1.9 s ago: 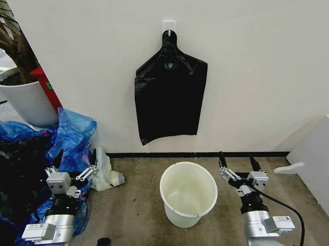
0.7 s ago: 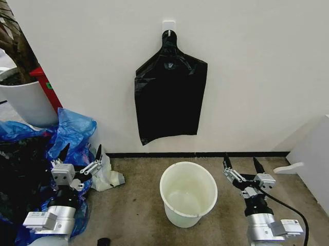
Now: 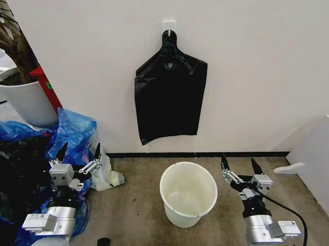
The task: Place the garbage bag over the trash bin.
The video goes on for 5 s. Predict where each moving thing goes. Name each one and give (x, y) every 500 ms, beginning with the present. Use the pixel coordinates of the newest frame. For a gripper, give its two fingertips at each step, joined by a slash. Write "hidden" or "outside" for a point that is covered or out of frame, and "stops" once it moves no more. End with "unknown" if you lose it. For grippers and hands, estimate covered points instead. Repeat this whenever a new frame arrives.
robot's right gripper: (249, 157)/(225, 154) (249, 156)/(224, 155) (250, 154)/(224, 153) (249, 156)/(223, 155) (247, 155)/(223, 152) (230, 136)/(215, 129) (192, 111)/(188, 100) (175, 83)/(175, 65) (171, 70)/(168, 51) (174, 71)/(170, 53) (173, 64)/(169, 46)

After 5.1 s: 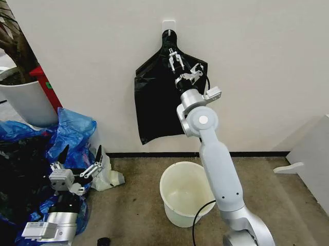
robot's left gripper: (68, 147)/(98, 147) (67, 147)/(98, 147) (67, 146)/(98, 147) (68, 147)/(99, 147) (69, 147)/(100, 148) (71, 148)/(101, 149) (72, 149)/(102, 150) (73, 150)/(103, 150) (74, 149)/(103, 150) (76, 146)/(105, 148) (88, 124)/(114, 132)
robot's right gripper: (172, 64)/(168, 46) (170, 58)/(168, 50) (169, 58)/(169, 58) (165, 68)/(165, 68) (161, 86)/(161, 86) (165, 106)/(165, 106) (167, 121)/(167, 121) (168, 137)/(168, 137) (173, 134)/(173, 134) (177, 111)/(177, 111) (171, 108)/(171, 108)

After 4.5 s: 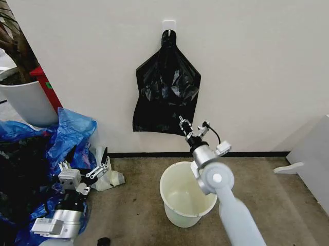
robot's left gripper: (76, 146)/(105, 148) (88, 124)/(114, 132) (94, 99)/(119, 108) (124, 81)/(147, 89) (147, 66)/(169, 77) (153, 73)/(174, 84) (140, 77)/(161, 86) (115, 78)/(138, 85) (114, 84)/(138, 93) (138, 78)/(161, 88) (157, 89)/(178, 98)
robot's right gripper: (177, 111)/(177, 111) (171, 108)/(171, 108) (165, 123)/(165, 122) (170, 118)/(169, 118) (179, 117)/(179, 117) (185, 118)/(185, 117) (187, 118)/(186, 118) (188, 120)/(188, 120) (187, 121)/(187, 121) (186, 122)/(186, 122) (188, 123)/(188, 123)

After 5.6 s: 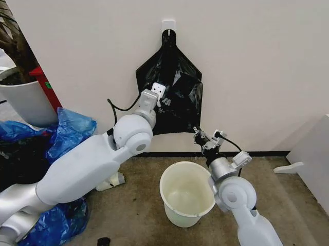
robot's left gripper: (157, 91)/(167, 95) (152, 89)/(152, 89) (146, 86)/(146, 86) (147, 86)/(147, 86) (150, 87)/(150, 87) (152, 87)/(152, 87) (151, 88)/(151, 88) (151, 88)/(151, 88) (152, 87)/(152, 87) (149, 89)/(149, 89) (141, 90)/(141, 90)
robot's right gripper: (192, 123)/(192, 123) (197, 121)/(197, 121) (197, 122)/(195, 122) (209, 115)/(196, 115) (205, 90)/(182, 96) (193, 82)/(171, 96) (196, 78)/(180, 91) (190, 87)/(175, 101) (191, 84)/(178, 99) (200, 77)/(188, 89) (207, 75)/(195, 85)

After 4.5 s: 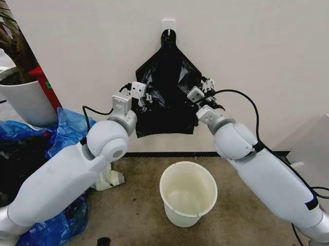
black garbage bag: (168, 93) (167, 94) (166, 95) (168, 96) (173, 95) (179, 103) (185, 117) (191, 131) (202, 125) (181, 148) (190, 140)
robot's left gripper: (149, 89)/(149, 89) (141, 90)/(141, 90) (140, 86)/(140, 86) (135, 79)/(135, 79) (138, 85)/(139, 86) (149, 109)/(150, 110) (158, 102)/(158, 102) (165, 108)/(165, 108) (174, 92)/(174, 92) (173, 102)/(173, 102) (194, 90)/(194, 90)
robot's right gripper: (200, 77)/(188, 89) (207, 75)/(195, 85) (203, 86)/(202, 87) (209, 85)/(209, 85) (221, 87)/(221, 87) (226, 99)/(226, 99) (239, 109)/(239, 109) (232, 110)/(232, 110) (242, 94)/(242, 94) (220, 117)/(220, 117) (229, 112)/(229, 112)

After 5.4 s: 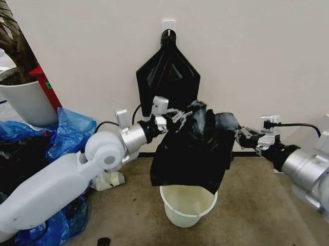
black garbage bag: (194, 149) (192, 162) (190, 172) (190, 179) (191, 186) (190, 191) (190, 197) (190, 202) (189, 208) (190, 206) (191, 198)
robot's left gripper: (194, 109)/(194, 109) (188, 127)/(188, 127) (178, 144)/(178, 144) (170, 162)/(170, 162) (165, 179)/(165, 179) (162, 192)/(162, 192) (159, 201)/(159, 201) (157, 203)/(157, 203) (156, 205)/(156, 205) (155, 205)/(155, 205) (154, 195)/(154, 195)
robot's right gripper: (224, 124)/(223, 124) (215, 139)/(215, 139) (213, 153)/(213, 153) (213, 173)/(213, 173) (225, 187)/(224, 187) (223, 202)/(223, 202) (223, 210)/(223, 210) (220, 215)/(220, 215) (221, 219)/(221, 219) (225, 208)/(225, 208) (224, 195)/(224, 195)

